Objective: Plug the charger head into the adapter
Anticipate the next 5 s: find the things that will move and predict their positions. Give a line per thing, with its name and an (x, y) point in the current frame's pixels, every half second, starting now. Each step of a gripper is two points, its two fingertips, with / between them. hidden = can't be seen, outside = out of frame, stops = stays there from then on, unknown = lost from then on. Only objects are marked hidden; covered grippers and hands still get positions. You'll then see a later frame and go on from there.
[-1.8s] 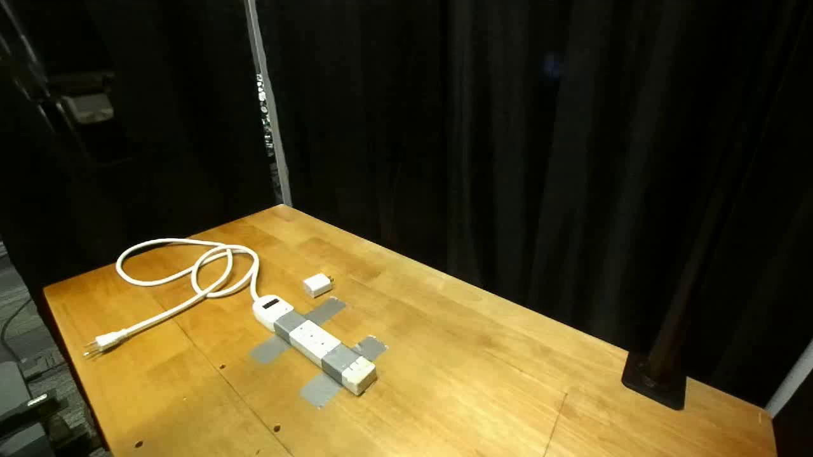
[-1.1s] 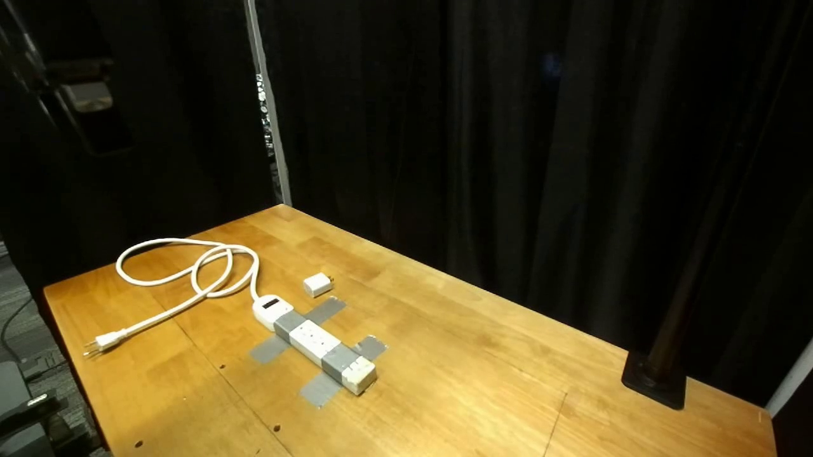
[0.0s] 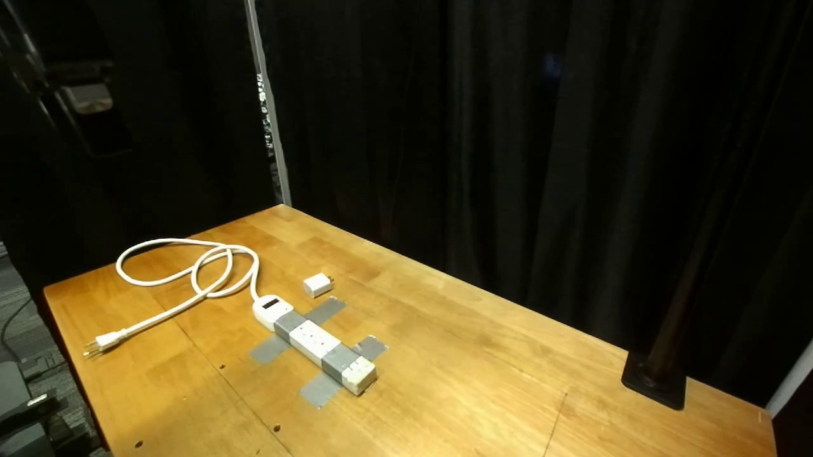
gripper: (117, 150)/(88, 144) (233, 137)/(192, 131) (274, 149)/(233, 148) (314, 213)/(278, 203) (313, 279)/(283, 261) (299, 274)/(269, 266) (313, 263)/(283, 258) (333, 278)/(306, 268) (335, 289)/(309, 276) (330, 292)/(306, 277) (315, 298)/(291, 282)

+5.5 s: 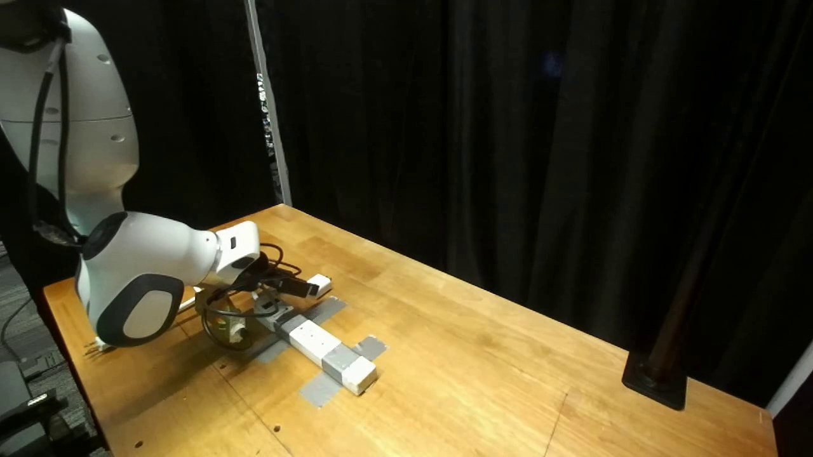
white charger head: (318, 286) (318, 286) (319, 286) (329, 284) (325, 302) (295, 329) (268, 272) (259, 255) (272, 263) (292, 275) (314, 285)
gripper: (314, 290)/(289, 277) (318, 292)/(298, 283) (320, 291)/(307, 285) (329, 291)/(316, 287) (329, 296)/(316, 294) (305, 343)/(287, 340) (279, 271)/(257, 279) (270, 245)/(245, 256) (285, 251)/(256, 268) (309, 267)/(280, 281) (326, 285)/(302, 297)

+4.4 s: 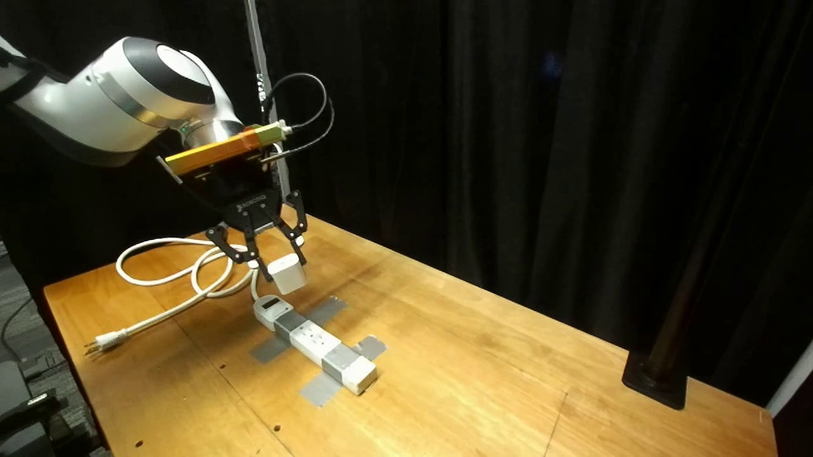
white charger head: (287, 273) (310, 283) (332, 293) (331, 298) (326, 303) (320, 311) (313, 319) stops
gripper: (305, 263)/(276, 278) (321, 283)/(296, 295) (345, 284)/(329, 296) (340, 288)/(327, 300) (336, 293)/(322, 305) (331, 302)/(314, 317) (325, 310)/(304, 326) stops

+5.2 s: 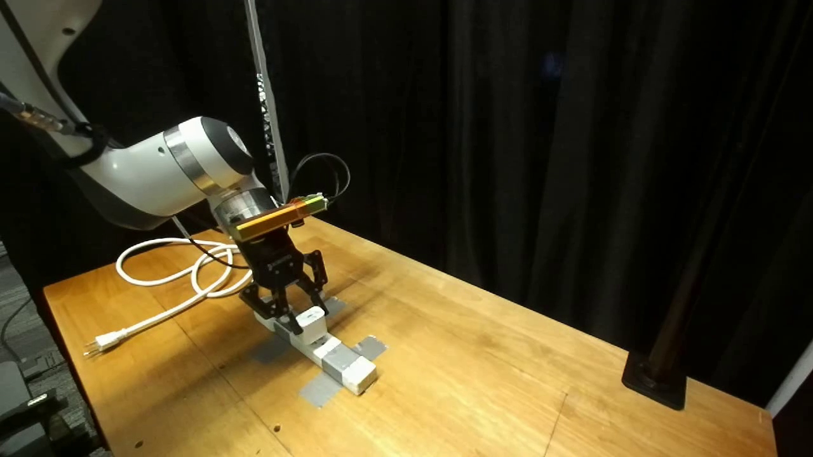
white charger head: (311, 325) (311, 325) (311, 325) (316, 315) (319, 308) (321, 301) (323, 295) (324, 304) (320, 317) stops
gripper: (324, 315)/(302, 331) (324, 315)/(302, 331) (324, 314)/(302, 330) (326, 309)/(305, 324) (329, 302)/(309, 317) (329, 301)/(309, 315) (335, 285)/(315, 298) (337, 293)/(316, 307) (333, 309)/(312, 323) stops

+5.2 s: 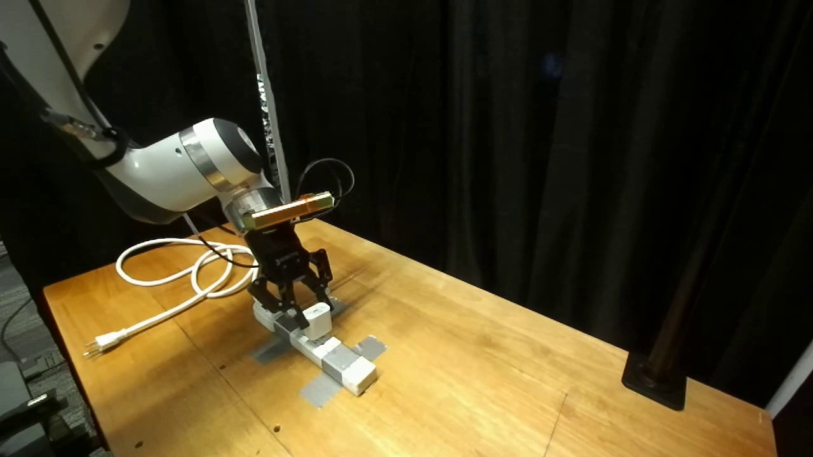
gripper: (330, 311)/(308, 325) (328, 314)/(307, 328) (330, 317)/(309, 331) (330, 317)/(308, 331) (323, 319)/(278, 347) (333, 263)/(291, 293) (328, 263)/(301, 277) (308, 297)/(301, 300) (311, 302)/(305, 306) (315, 312)/(308, 316) (313, 319)/(306, 323)

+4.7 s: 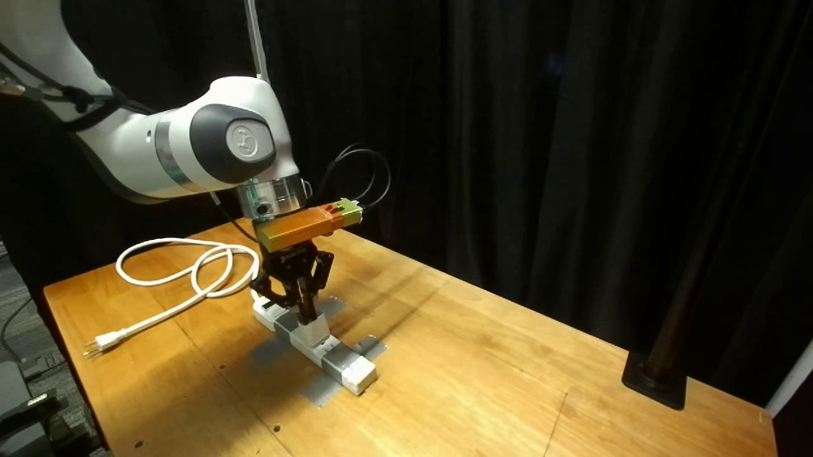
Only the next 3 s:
gripper: (313, 319)/(305, 323) (313, 319)/(306, 323) (316, 319)/(309, 323) (319, 321)/(312, 325) (318, 321)/(311, 325) (332, 297)/(304, 315) (335, 227)/(289, 255)

